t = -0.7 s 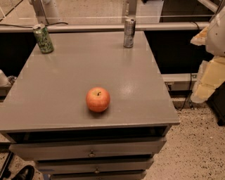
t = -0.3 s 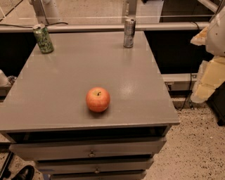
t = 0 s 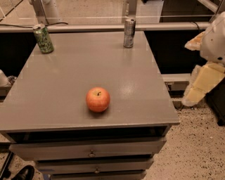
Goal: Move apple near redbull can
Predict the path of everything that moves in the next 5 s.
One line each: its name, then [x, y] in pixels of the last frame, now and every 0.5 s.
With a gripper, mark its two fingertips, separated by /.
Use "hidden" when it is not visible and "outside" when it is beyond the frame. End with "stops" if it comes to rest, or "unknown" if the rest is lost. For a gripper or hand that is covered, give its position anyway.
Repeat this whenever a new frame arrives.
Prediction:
red apple: [98, 100] [98, 100] [98, 100] [98, 100] [98, 100] [98, 99] [99, 98] [103, 94] [106, 90] [116, 83] [142, 65]
white gripper with yellow fingers: [184, 104]/[185, 46] [154, 113]/[162, 60] [127, 119]/[140, 68] [102, 124]/[119, 74] [88, 124]/[105, 79] [84, 118]/[99, 83] [88, 109]/[98, 86] [92, 105]/[102, 83] [95, 102]/[105, 79] [105, 94]/[115, 72] [130, 75]/[142, 54]

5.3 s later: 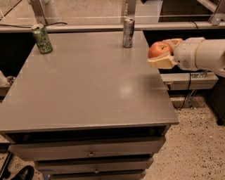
red apple: [160, 52] [160, 51] [156, 46] [151, 43] [151, 40] [147, 40] [142, 40] [141, 40] stops
white gripper with yellow fingers: [148, 61]/[161, 42] [147, 60]/[161, 41] [144, 55]/[157, 37] [141, 51]/[154, 34] [142, 48]/[153, 33] [138, 47]/[149, 33] [134, 46]/[145, 33] [133, 46]/[144, 33] [133, 46]/[144, 34] [132, 48]/[145, 33] [129, 53]/[149, 33]

